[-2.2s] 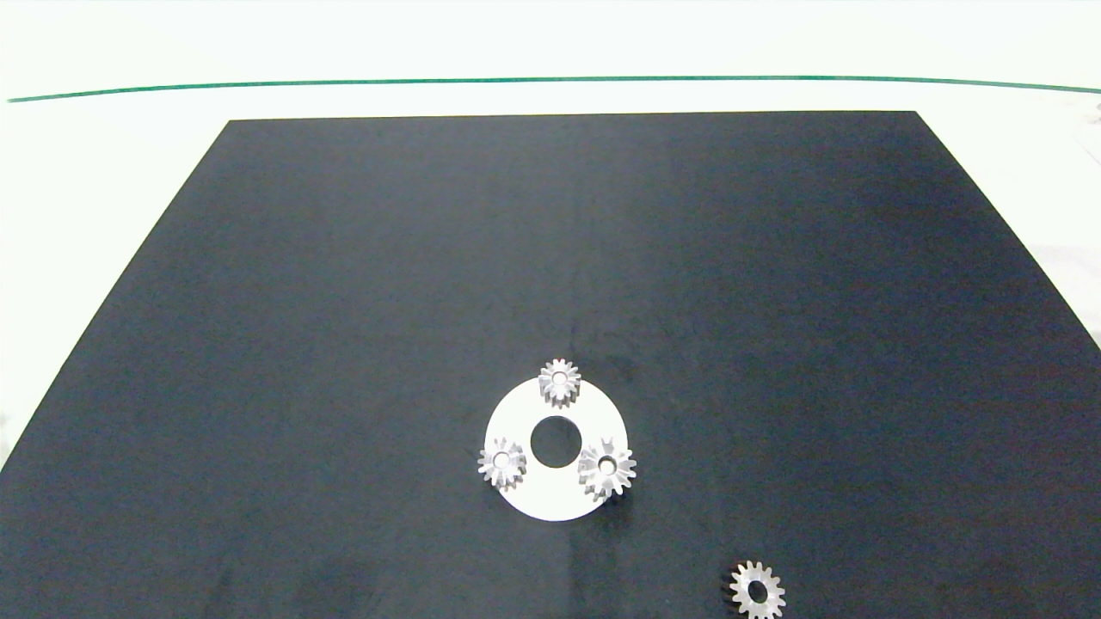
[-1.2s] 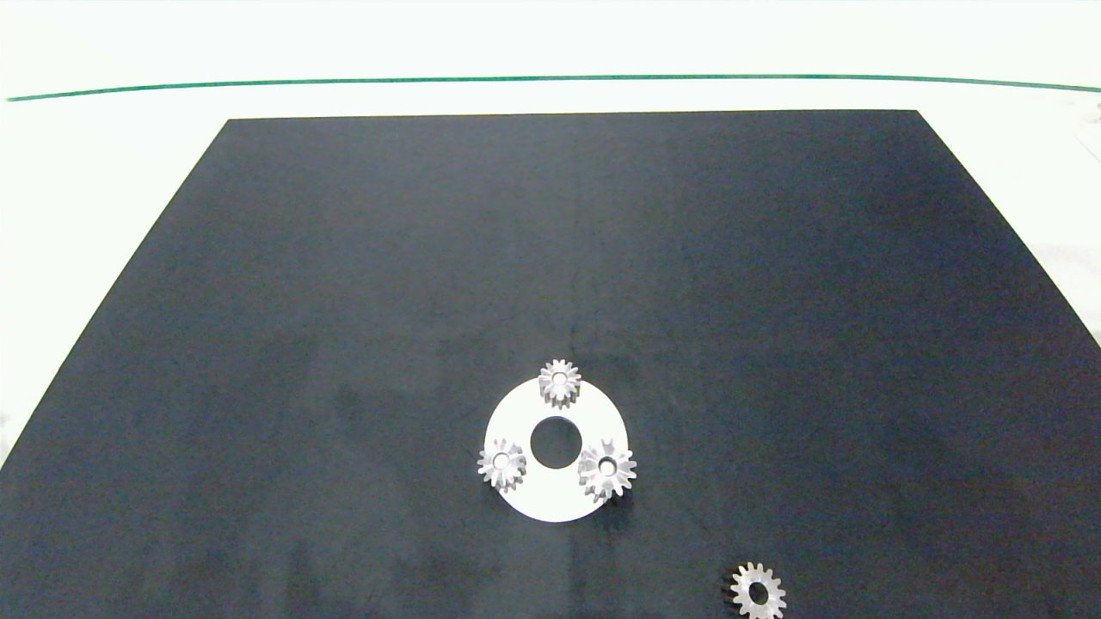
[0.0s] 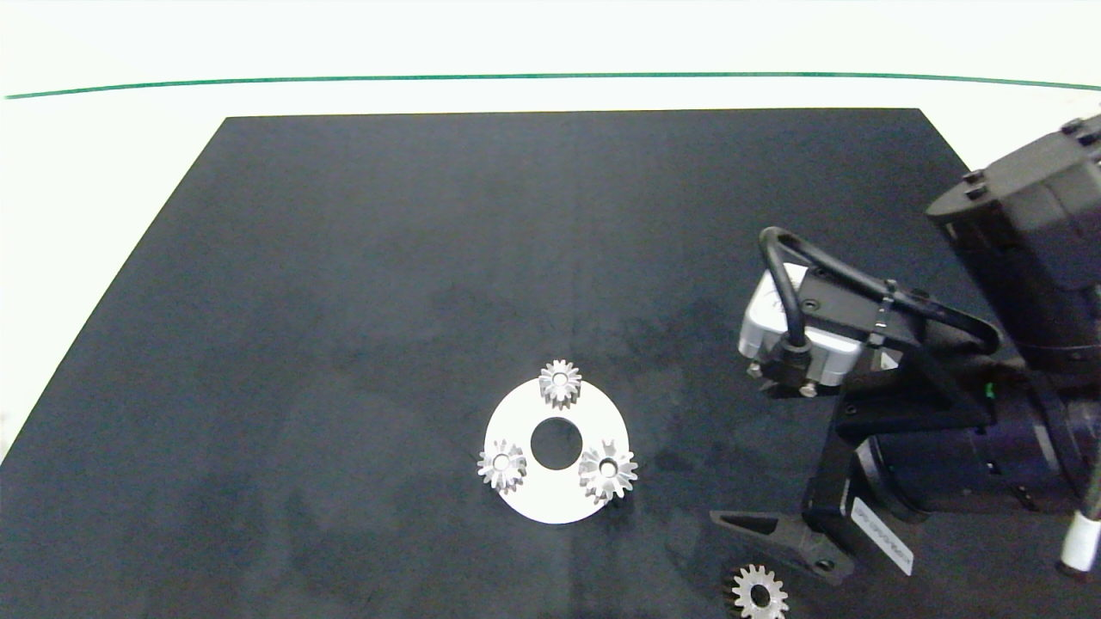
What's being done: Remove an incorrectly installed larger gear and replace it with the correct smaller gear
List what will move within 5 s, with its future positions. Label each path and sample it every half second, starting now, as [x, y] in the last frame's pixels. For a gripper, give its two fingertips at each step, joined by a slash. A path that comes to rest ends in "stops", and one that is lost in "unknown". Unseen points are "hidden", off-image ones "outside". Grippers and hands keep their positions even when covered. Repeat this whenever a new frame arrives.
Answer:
larger silver gear: [607, 469] [607, 469] [607, 469] [607, 469] [607, 469] [607, 469] [607, 469] [607, 469] [608, 464] [631, 463] [667, 468]
robot's right gripper: [713, 507]/[763, 385] [641, 509]/[689, 394] [585, 511]/[633, 404] [578, 515]/[621, 420] [576, 508]/[610, 431] [576, 502]/[603, 441] [580, 492]/[600, 447] [583, 489]/[598, 454] [583, 483]/[599, 447] [592, 465]/[608, 428] [648, 482]/[664, 444]

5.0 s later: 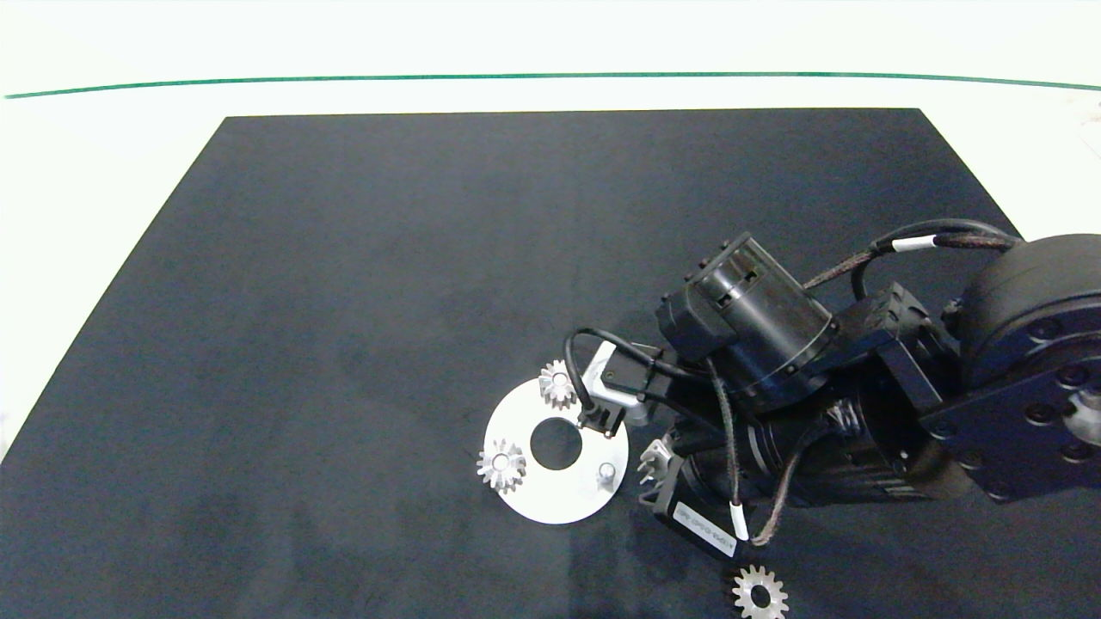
larger silver gear: [667, 468] [680, 479] [685, 484] [690, 488] stops
robot's right gripper: [648, 482]/[664, 444] [656, 488]/[672, 454] [663, 493]/[679, 461] [650, 532]/[694, 436] [670, 551]/[712, 445] outside/[776, 513] outside/[751, 519] outside/[752, 539] outside/[750, 544] [735, 615]/[750, 553] [732, 604]/[743, 560]

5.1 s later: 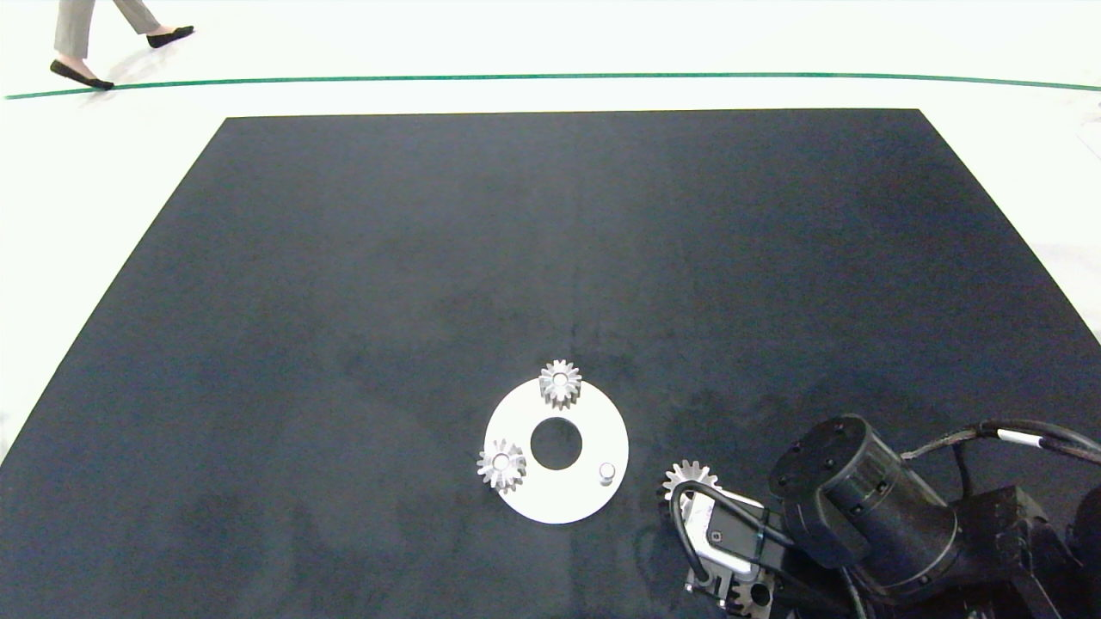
smaller silver gear: [759, 593] [762, 596] [758, 580] [713, 543] [662, 503] [620, 471] [615, 470] [611, 470] stops
robot's right gripper: [733, 603]/[744, 562] [740, 600]/[747, 572] [721, 574]/[729, 543] [665, 506]/[675, 478] [613, 473]/[624, 448] [602, 474]/[613, 450] [599, 473]/[610, 450] [594, 472]/[605, 449] [592, 470]/[603, 447] [591, 474]/[602, 451] [570, 522]/[618, 420]

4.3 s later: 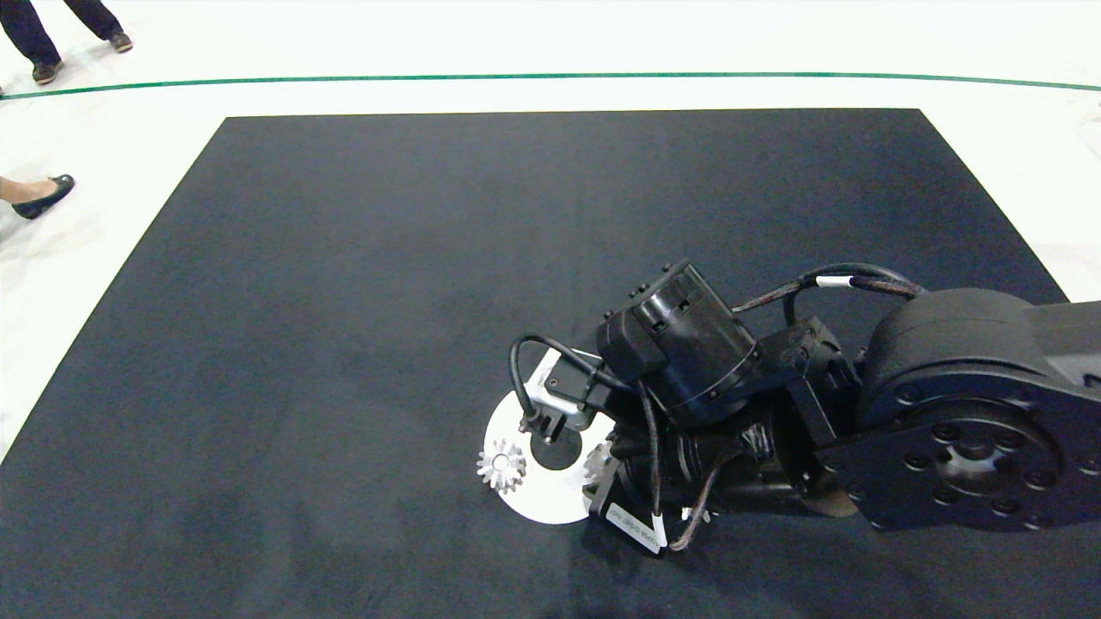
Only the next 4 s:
robot's right gripper: [591, 471]/[602, 447] [590, 478]/[601, 455] [571, 523]/[618, 420] [626, 500]/[686, 395] [881, 428]/[994, 354] outside outside stops

